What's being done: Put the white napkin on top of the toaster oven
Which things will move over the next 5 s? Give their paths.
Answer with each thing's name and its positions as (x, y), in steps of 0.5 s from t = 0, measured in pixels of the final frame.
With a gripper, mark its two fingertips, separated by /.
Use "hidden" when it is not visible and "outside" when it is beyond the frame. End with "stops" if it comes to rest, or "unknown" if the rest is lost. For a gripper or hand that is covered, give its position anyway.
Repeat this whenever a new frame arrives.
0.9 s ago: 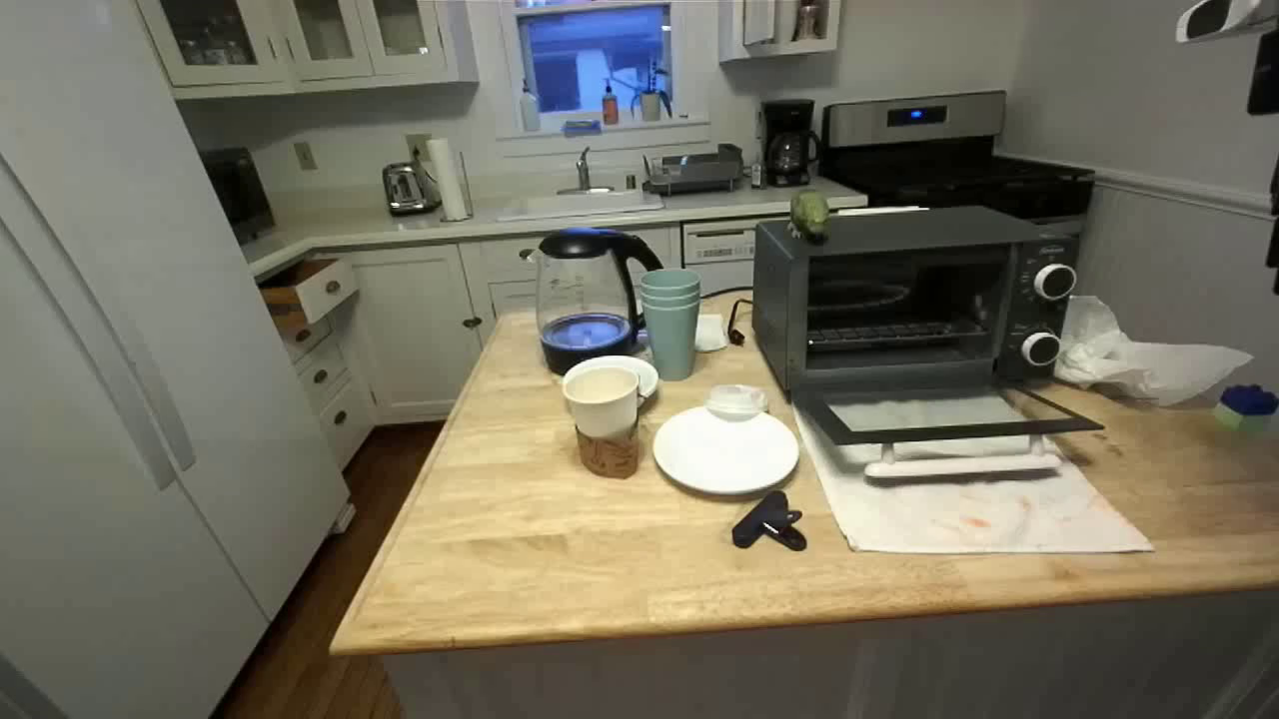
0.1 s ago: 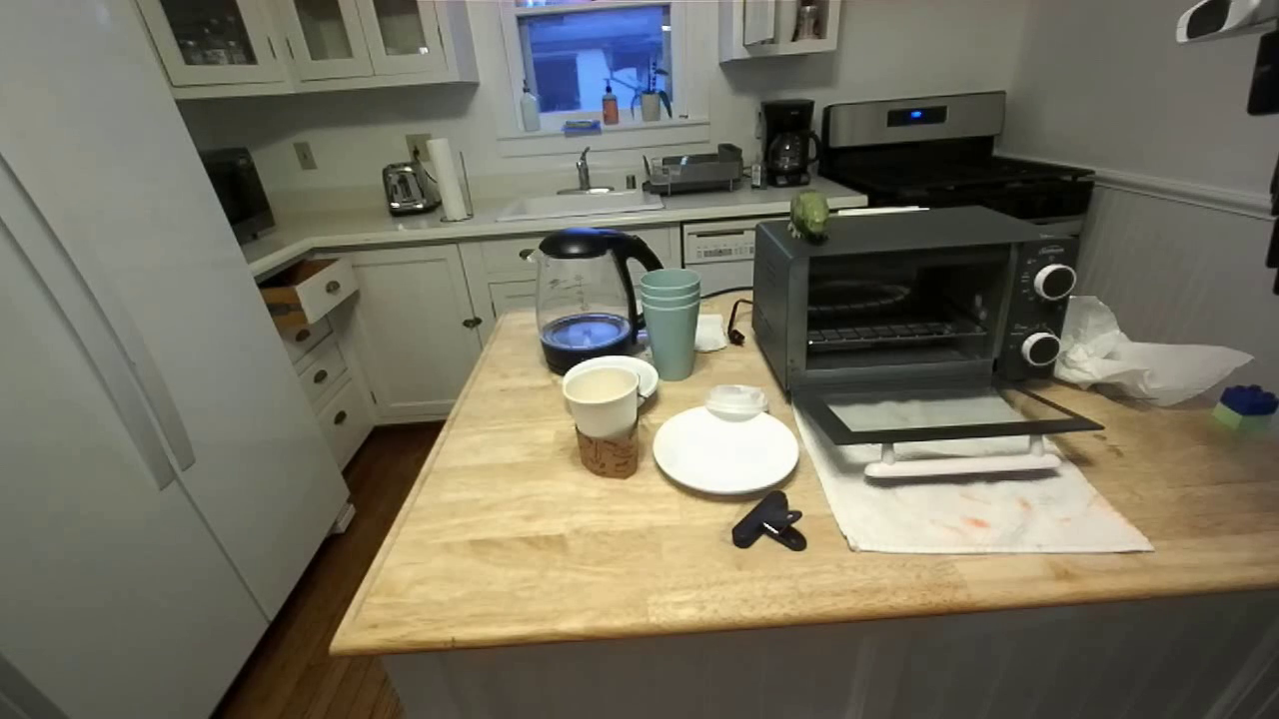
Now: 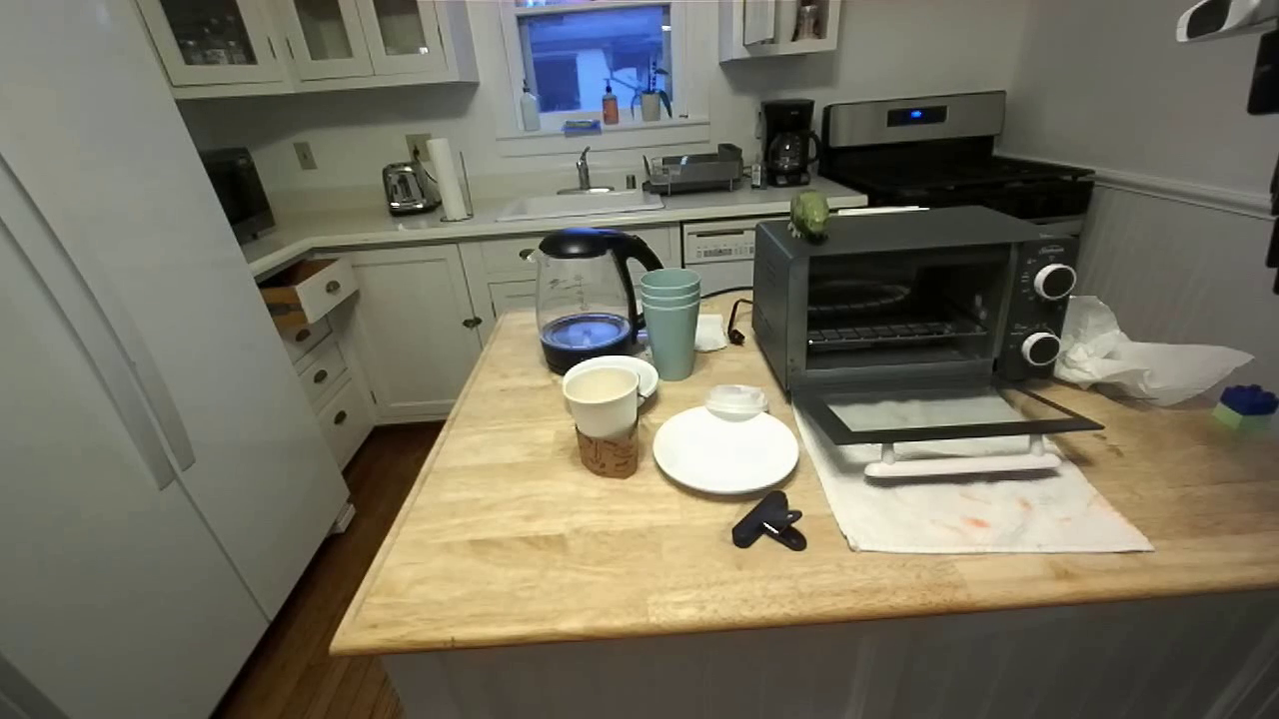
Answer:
white napkin: (1139, 359) (1139, 359) (1139, 359) (1139, 359) (1139, 359) (1139, 359) (1139, 359) (1139, 359) (1139, 359) (1136, 353) (1128, 333)
gripper: outside (1252, 249)/(1237, 274) (1222, 251)/(1189, 274) (1185, 276)/(1165, 301) (1181, 281)/(1169, 304) (1152, 279)/(1141, 305) (1118, 285)/(1112, 312) (1089, 300)/(1087, 320) (1086, 314)/(1086, 322) (1103, 305)/(1103, 305) (1114, 281)/(1114, 281)

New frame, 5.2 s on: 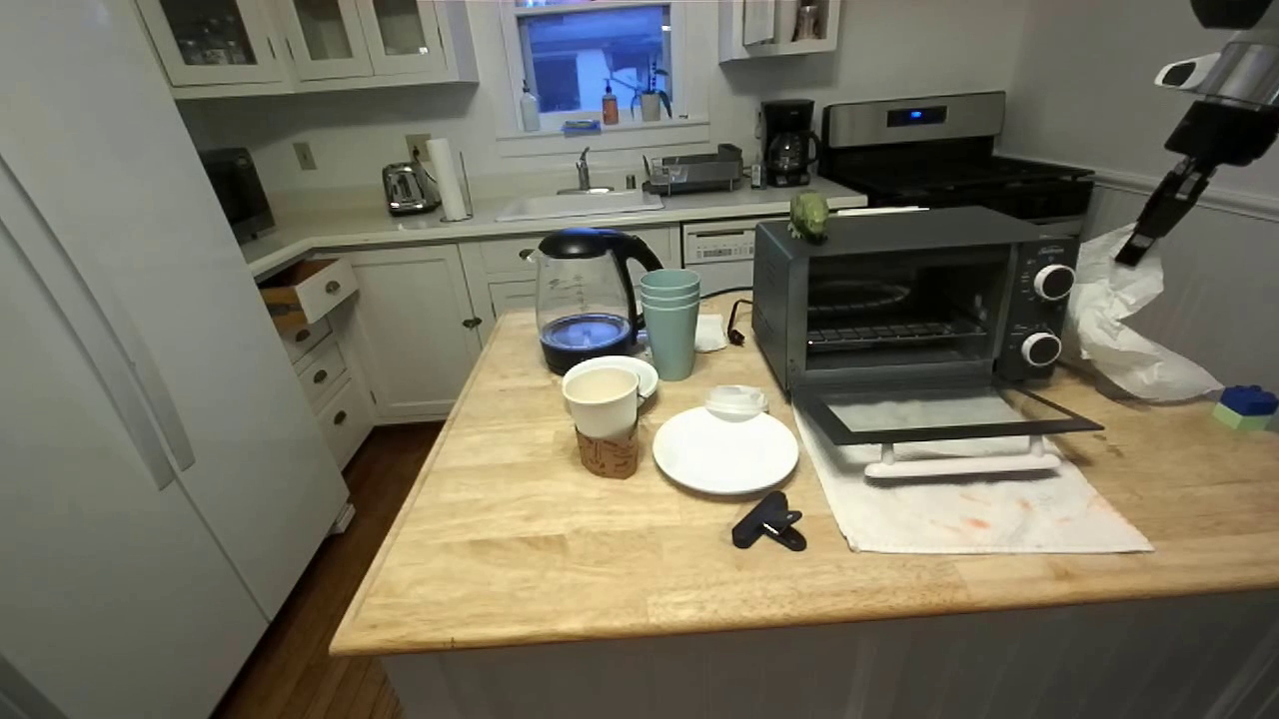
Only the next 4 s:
white napkin: (1125, 324) (1100, 246) (1057, 166) (1024, 141) (1004, 156) (984, 171) (968, 189) (965, 214) (965, 216)
gripper: (1125, 263)/(1125, 263) (1141, 175)/(1141, 175) (1119, 83)/(1119, 83) (1065, 35)/(1065, 35) (1021, 93)/(1021, 93) (980, 144)/(980, 145) (931, 147)/(932, 150) (905, 166)/(910, 187) (959, 149)/(970, 174)

